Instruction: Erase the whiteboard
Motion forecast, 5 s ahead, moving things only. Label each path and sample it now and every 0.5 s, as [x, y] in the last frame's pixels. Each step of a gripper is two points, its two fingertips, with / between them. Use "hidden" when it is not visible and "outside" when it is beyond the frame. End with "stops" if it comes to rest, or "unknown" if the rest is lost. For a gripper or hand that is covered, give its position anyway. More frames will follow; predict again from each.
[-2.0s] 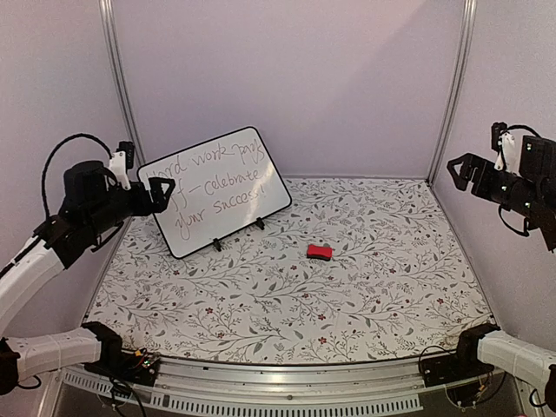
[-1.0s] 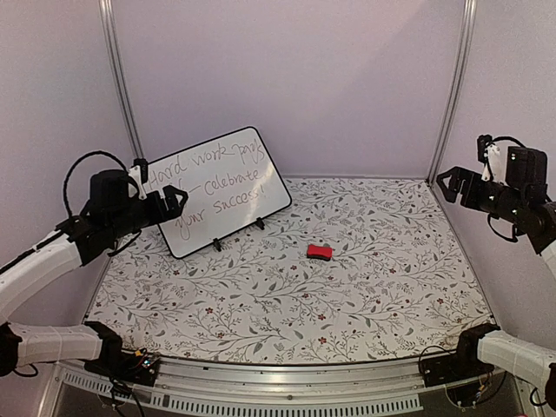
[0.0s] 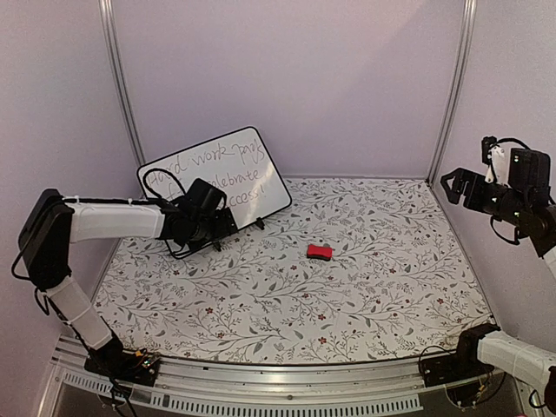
whiteboard with red writing: [216, 190] [216, 190] [216, 190] [216, 190] [216, 190] [216, 190] [217, 190] [219, 192] [227, 196] [232, 200] [234, 200]
robot's left gripper: [203, 238]/[232, 225] [207, 246]/[230, 235] [208, 246]/[226, 238] [209, 246]/[224, 239] [209, 246]/[221, 241] [213, 247]/[219, 244] [214, 247]/[217, 245] [218, 251]/[221, 250] [224, 258]/[228, 257] [226, 262]/[230, 261] [227, 263]/[231, 263]
robot's right gripper: [442, 180]/[471, 188] [443, 179]/[472, 188] [442, 179]/[470, 187] [440, 179]/[467, 187] [438, 178]/[464, 186] [438, 178]/[464, 185] [439, 178]/[464, 185] [426, 186]/[450, 192] [367, 230]/[392, 223] [327, 247]/[350, 230] [310, 262]/[326, 244]

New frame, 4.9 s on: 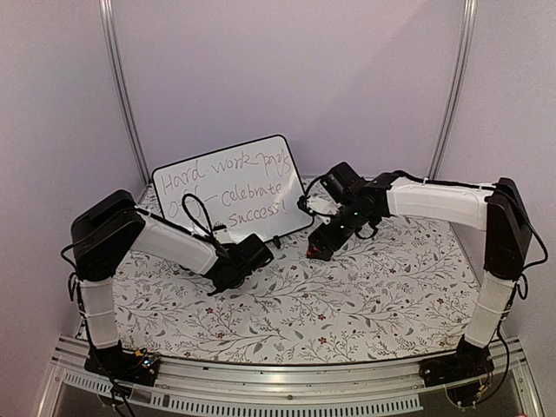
whiteboard with red writing: [233, 200] [235, 202] [236, 202] [236, 202] [241, 205] [278, 216] [302, 225] stops
red and black eraser: [319, 252] [319, 252] [319, 252] [318, 252] [325, 248] [355, 210] [372, 192] [371, 192] [372, 192] [365, 193] [355, 194]
robot's left gripper: [227, 263]/[230, 262] [228, 265]/[232, 264] [229, 266]/[232, 265] [229, 266]/[233, 265] [232, 268]/[236, 267] [256, 281]/[260, 281] [280, 292]/[284, 293] [273, 297]/[297, 301] [245, 248]/[278, 247] [190, 178]/[222, 169] [195, 162]/[222, 155]
robot's right gripper: [311, 253]/[328, 235] [308, 260]/[321, 242] [313, 257]/[324, 243] [315, 255]/[317, 252] [320, 252]/[323, 249] [354, 199]/[359, 196] [370, 191]/[375, 189] [368, 193]/[373, 191] [368, 191]/[374, 189] [367, 187]/[373, 185] [345, 196]/[351, 194]

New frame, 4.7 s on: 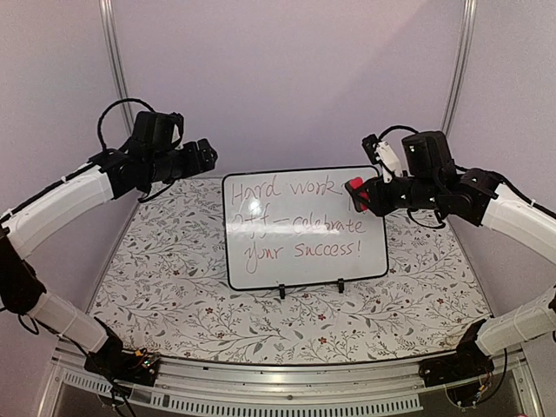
whiteboard with red writing: [305, 226] [305, 226] [305, 226] [305, 226] [305, 226] [306, 231] [304, 239] stops
red and black eraser: [358, 195] [352, 194] [347, 195] [346, 199] [345, 199] [342, 202] [335, 209] [305, 216] [269, 222] [257, 230] [249, 232]
robot's left gripper: [186, 165]/[215, 155] [207, 168]/[230, 165] [213, 171]/[224, 168] [225, 179]/[232, 177] [230, 183]/[233, 183] [231, 189]/[233, 189] [232, 221]/[235, 221] [220, 222]/[237, 220] [210, 214]/[226, 214] [205, 220]/[216, 221] [209, 225]/[213, 225]
robot's right gripper: [354, 194]/[359, 192] [343, 194]/[349, 192] [344, 195]/[348, 192] [342, 200]/[346, 198] [341, 201]/[345, 198] [339, 202]/[343, 200] [332, 210]/[337, 207] [304, 224]/[309, 220] [265, 223]/[271, 219] [254, 232]/[260, 228] [245, 234]/[251, 230]

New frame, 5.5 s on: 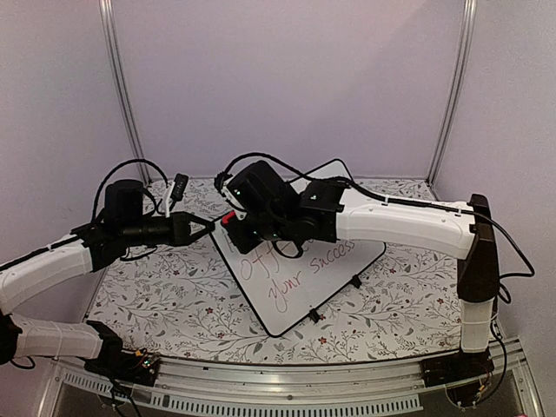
red and black eraser: [234, 228] [231, 234] [233, 249] [236, 257] [230, 251] [224, 243] [229, 249] [243, 259] [240, 259] [238, 261] [244, 266]
robot's right gripper: [231, 230]/[237, 226] [229, 236]/[235, 231] [232, 248]/[238, 243] [238, 257]/[244, 252] [230, 246]/[236, 241] [226, 235]/[232, 230] [227, 243]/[233, 238] [244, 257]/[250, 252] [246, 258]/[252, 253] [236, 253]/[242, 248] [247, 264]/[253, 259]

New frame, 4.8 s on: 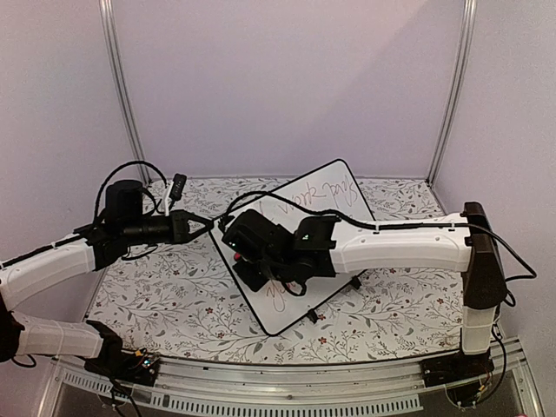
red and black eraser: [245, 268] [242, 262] [234, 241] [246, 249] [247, 247] [243, 239] [248, 243] [257, 248] [251, 234] [256, 236] [263, 240]
robot's right gripper: [247, 263]/[252, 258] [244, 258]/[250, 253] [236, 235]/[242, 231] [251, 248]/[257, 243] [250, 243]/[256, 238] [245, 230]/[251, 226] [254, 239]/[260, 234] [262, 245]/[269, 241] [252, 227]/[258, 222] [255, 229]/[261, 225] [265, 239]/[271, 235]

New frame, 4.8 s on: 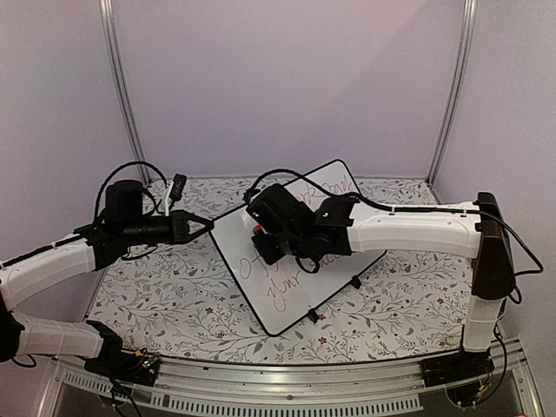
red and black eraser: [264, 242] [259, 234] [257, 227] [261, 227] [270, 237] [270, 232] [264, 219] [269, 223] [278, 232] [276, 227] [266, 216]
robot's right gripper: [265, 238]/[271, 234] [264, 236]/[270, 231] [261, 220]/[267, 216] [263, 218]/[269, 214] [276, 238]/[282, 234] [274, 230]/[280, 226] [266, 211]/[272, 208] [267, 216]/[273, 212] [281, 231]/[287, 227] [282, 230]/[288, 226] [267, 212]/[273, 209]

